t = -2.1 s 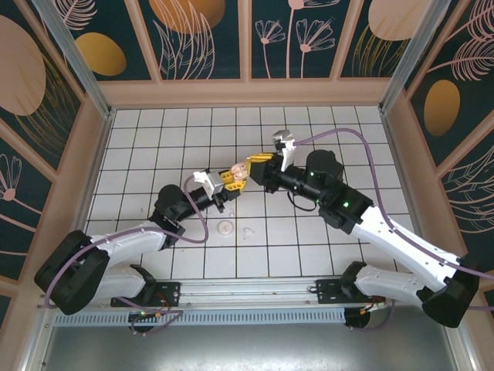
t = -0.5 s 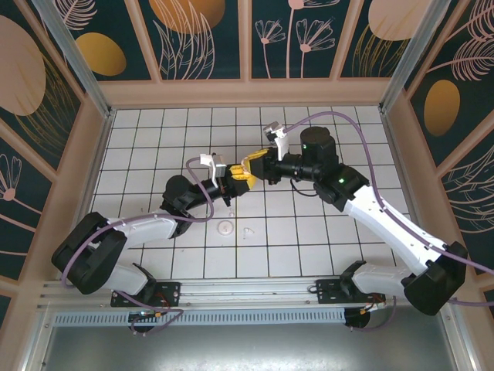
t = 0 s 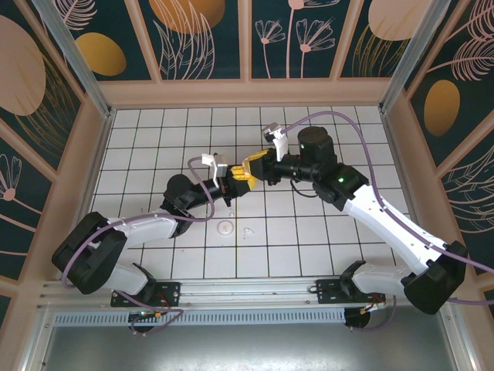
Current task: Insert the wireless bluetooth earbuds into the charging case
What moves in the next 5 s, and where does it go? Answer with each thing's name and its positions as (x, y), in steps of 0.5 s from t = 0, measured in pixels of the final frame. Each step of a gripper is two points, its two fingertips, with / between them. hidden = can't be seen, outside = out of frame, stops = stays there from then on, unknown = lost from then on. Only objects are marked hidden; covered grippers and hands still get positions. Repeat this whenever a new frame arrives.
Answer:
pink earbud: hidden hidden (249, 162) (250, 162) hidden hidden (254, 164) (253, 164) hidden hidden (262, 165)
robot's right gripper: (246, 164)/(248, 161) (247, 162)/(250, 160) (250, 159)/(253, 155) (250, 160)/(253, 158) (249, 160)/(251, 157) (250, 162)/(253, 159) (253, 164)/(257, 161) (251, 163)/(254, 160) (250, 161)/(254, 158) (242, 166)/(245, 163) (256, 160)/(259, 158)

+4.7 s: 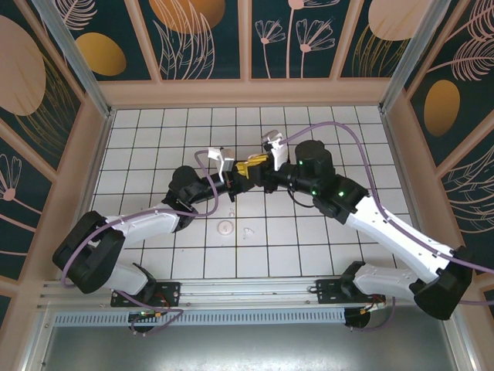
pink charging case: (254, 161) (251, 161) (242, 170) (238, 174) (238, 174) (238, 174) (238, 175) (238, 175) (238, 175) (241, 179) (250, 177)
pink earbud: hidden (262, 165) hidden hidden (290, 234) (290, 233) (290, 233) (289, 233) (287, 233) hidden hidden
robot's left gripper: (259, 168)/(260, 171) (253, 167)/(255, 170) (240, 180)/(243, 183) (238, 181)/(241, 184) (238, 181)/(241, 184) (238, 181)/(241, 184) (238, 181)/(241, 184) (238, 181)/(241, 184) (238, 182)/(241, 185) (240, 185)/(243, 187) (252, 184)/(254, 187)
robot's right gripper: (246, 166)/(249, 164) (265, 159)/(268, 158) (273, 201)/(276, 202) (285, 227)/(288, 227) (285, 229)/(293, 230) (285, 225)/(293, 226) (284, 231)/(291, 233) (284, 232)/(290, 233) (284, 231)/(290, 232) (282, 218)/(286, 219) (272, 175)/(276, 174)

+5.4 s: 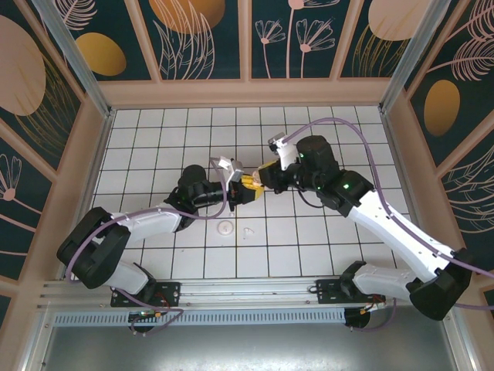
pink charging case: (259, 175) (260, 172) (260, 172) (260, 172) (260, 172) (259, 169) (253, 170) stops
robot's left gripper: (261, 184)/(262, 188) (263, 181)/(264, 184) (263, 181)/(264, 184) (263, 181)/(264, 184) (263, 180)/(264, 183) (260, 174)/(261, 178) (255, 176)/(257, 180) stops
robot's right gripper: (259, 171)/(262, 169) (254, 172)/(257, 170) (256, 172)/(259, 170) (255, 173)/(259, 171) (254, 178)/(256, 175) (260, 175)/(263, 172) (254, 173)/(257, 170) (250, 172)/(253, 169) stops

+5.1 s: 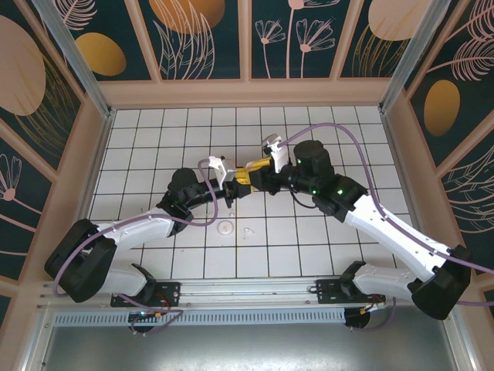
robot's right gripper: (247, 172)/(253, 167) (247, 167)/(254, 162) (247, 163)/(255, 158) (248, 161)/(256, 157) (249, 158)/(254, 156) (247, 158)/(255, 155) (248, 157)/(257, 154) (257, 156)/(265, 155) (254, 159)/(262, 159) (253, 160)/(259, 160) (250, 162)/(257, 162)

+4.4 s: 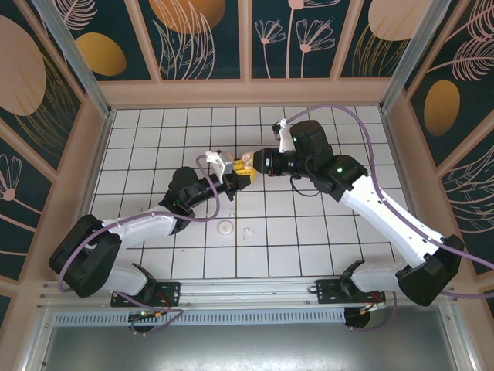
robot's left gripper: (253, 165)/(255, 169) (252, 165)/(254, 169) (252, 167)/(254, 170) (252, 168)/(254, 172) (252, 172)/(255, 175) (253, 172)/(255, 176) (254, 172)/(256, 176) stops
robot's right gripper: (253, 160)/(260, 160) (252, 160)/(258, 160) (252, 164)/(257, 163) (256, 160)/(259, 159) (255, 167)/(258, 165) (255, 172)/(258, 170) (254, 167)/(257, 164) (255, 169)/(258, 166) (255, 174)/(258, 171) (254, 176)/(258, 172) (250, 177)/(257, 170)

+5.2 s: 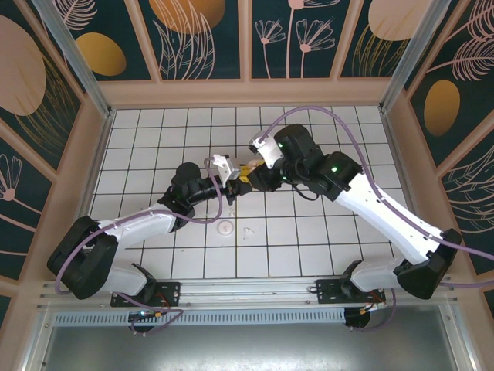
pink charging case: (255, 166) (255, 165) (256, 164) (256, 164) (256, 164) (256, 164) (256, 165) (262, 164) (270, 163) (277, 165) (281, 175)
robot's left gripper: (257, 173)/(258, 177) (257, 172)/(258, 176) (257, 171)/(259, 175) (257, 171)/(259, 175) (257, 171)/(259, 175) (257, 171)/(259, 175) (257, 172)/(259, 176) (258, 172)/(260, 176) (262, 163)/(264, 166) (278, 172)/(280, 171) (283, 178)/(285, 177)
robot's right gripper: (250, 176)/(259, 167) (256, 168)/(271, 157) (259, 169)/(277, 160) (257, 169)/(275, 161) (258, 168)/(276, 160) (260, 165)/(279, 158) (260, 163)/(276, 157) (256, 163)/(264, 158) (283, 151)/(294, 151) (310, 167)/(321, 174) (313, 174)/(324, 182)

